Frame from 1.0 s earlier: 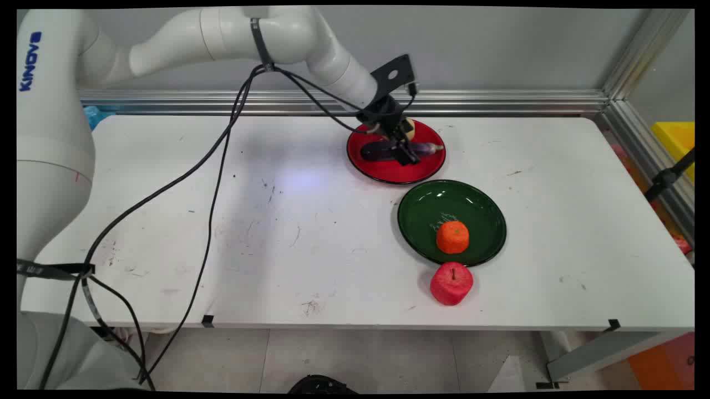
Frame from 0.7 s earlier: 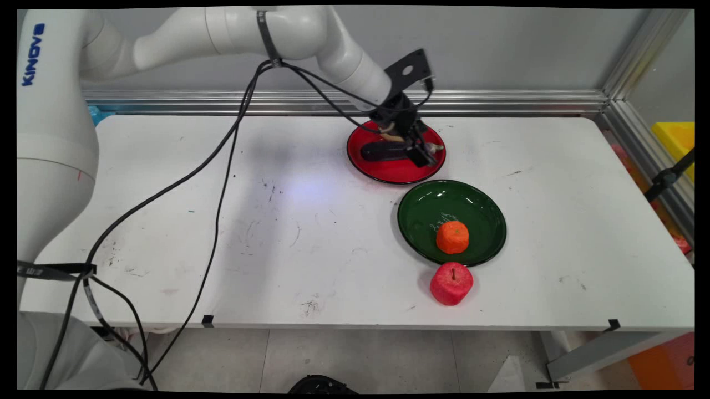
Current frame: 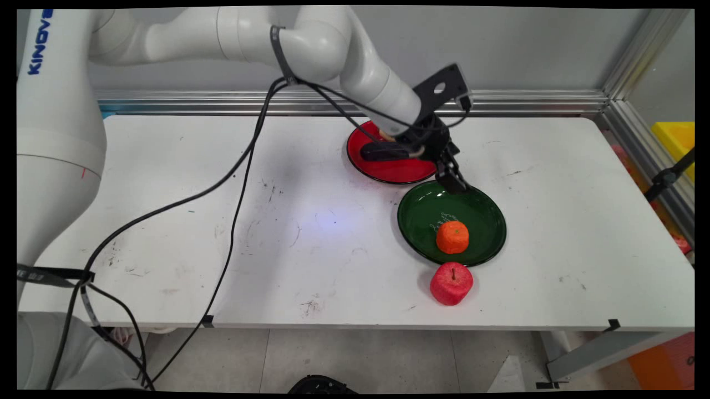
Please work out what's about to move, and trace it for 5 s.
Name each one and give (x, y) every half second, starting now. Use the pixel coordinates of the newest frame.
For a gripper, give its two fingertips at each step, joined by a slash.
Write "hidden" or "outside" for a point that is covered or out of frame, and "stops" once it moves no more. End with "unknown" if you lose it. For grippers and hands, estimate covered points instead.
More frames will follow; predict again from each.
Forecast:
orange: (453, 237) (453, 237) (453, 237) (453, 237) (453, 237) (453, 233) (442, 210) (430, 188) (418, 166) (410, 157) (405, 163)
robot gripper: (457, 192)/(465, 185) (460, 221)/(469, 214) (455, 241)/(464, 233) (450, 253)/(461, 238) (449, 257)/(458, 229) (453, 245)/(456, 224) (441, 221)/(445, 201) (428, 197)/(435, 179) (415, 176)/(423, 159) (405, 167)/(414, 150) (400, 173)/(409, 155)

